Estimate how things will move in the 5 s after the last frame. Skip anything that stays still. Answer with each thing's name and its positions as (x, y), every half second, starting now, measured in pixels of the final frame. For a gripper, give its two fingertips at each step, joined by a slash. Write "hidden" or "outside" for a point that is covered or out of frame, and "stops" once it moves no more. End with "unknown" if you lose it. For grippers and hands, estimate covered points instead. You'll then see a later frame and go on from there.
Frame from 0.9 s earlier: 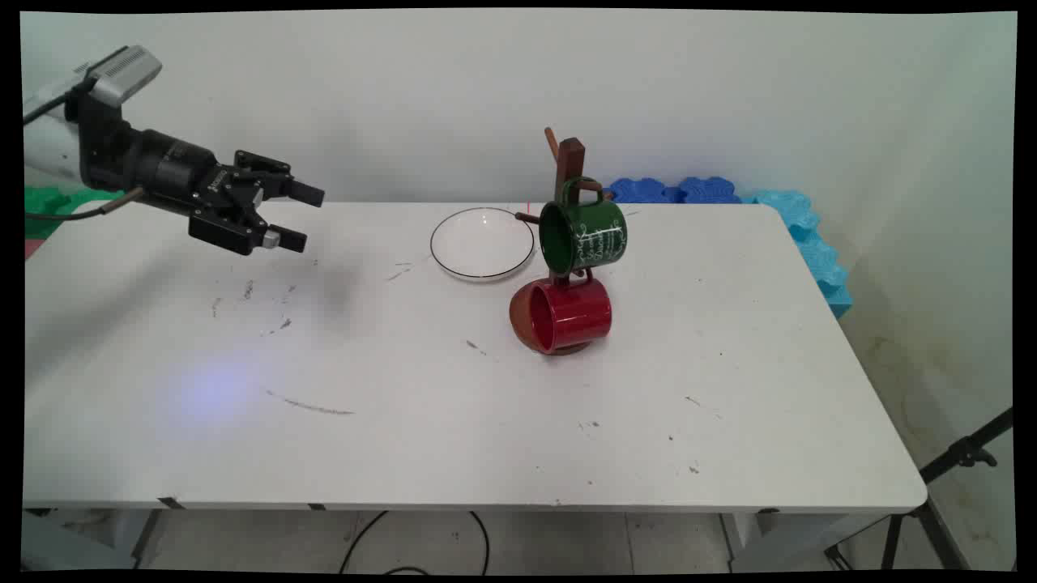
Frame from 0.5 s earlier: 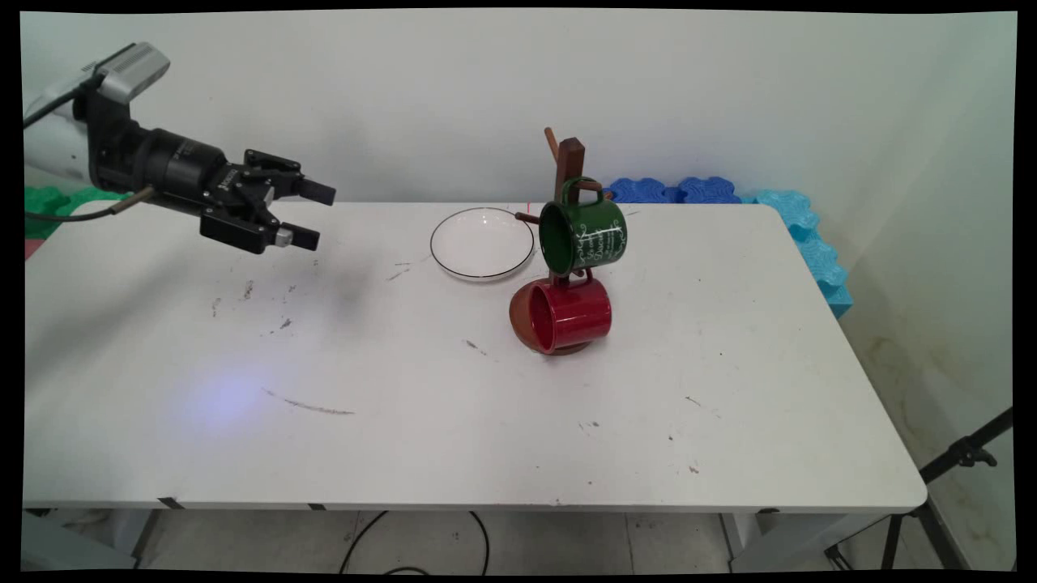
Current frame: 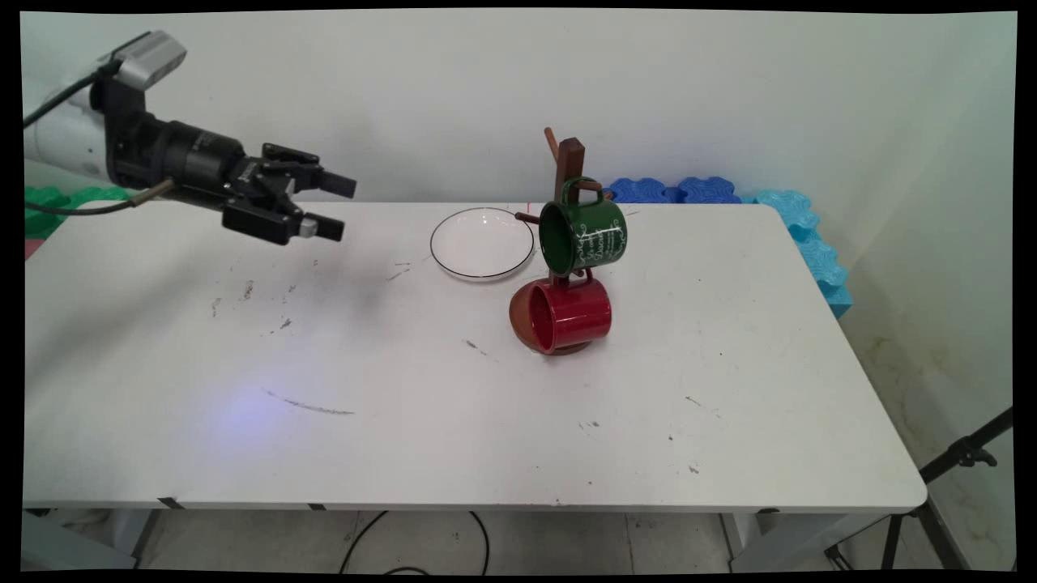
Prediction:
green mug: (583, 232) (583, 232) (583, 232) (583, 232) (583, 232) (583, 232) (585, 229) (590, 224) (595, 218) (589, 215) (563, 217)
black robot gripper: (342, 232)/(355, 189) (410, 213)/(408, 177) (484, 220)/(468, 187) (545, 239)/(517, 205) (576, 261)/(550, 226) (602, 269)/(576, 234) (615, 262)/(590, 231) (616, 252)/(598, 230) (617, 242)/(606, 229) (607, 238)/(602, 229) (576, 242)/(573, 232)

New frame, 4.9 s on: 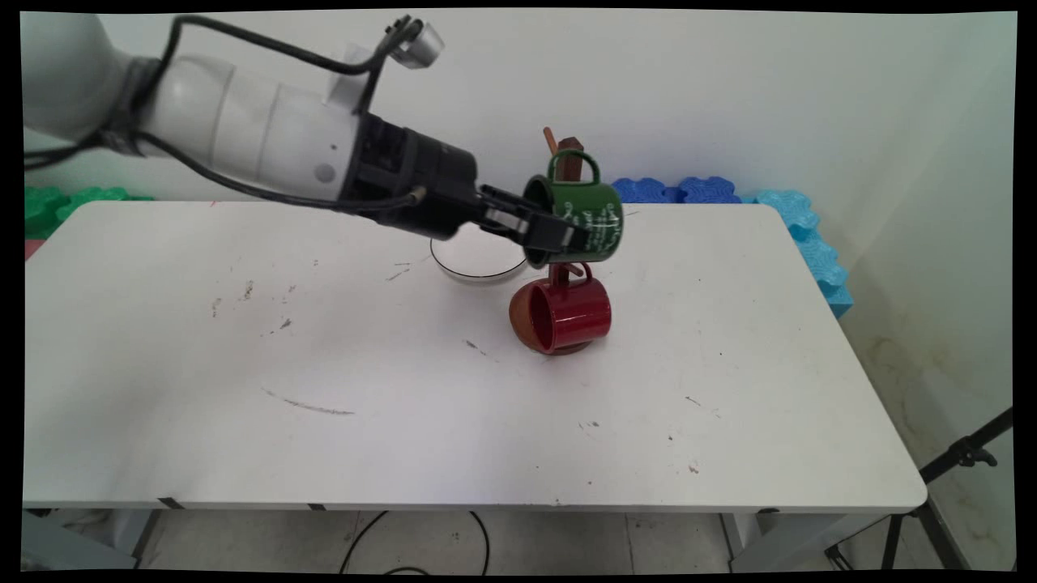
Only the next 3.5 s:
green mug: (574, 215) (495, 230) (421, 247) (391, 265) (391, 282) (402, 291) (409, 298) (414, 306)
black robot gripper: (588, 240)/(585, 230) (498, 258)/(498, 249) (414, 275)/(417, 265) (384, 291)/(387, 281) (377, 307)/(382, 297) (385, 314)/(390, 305) (393, 323)/(401, 307) (400, 335)/(413, 307)

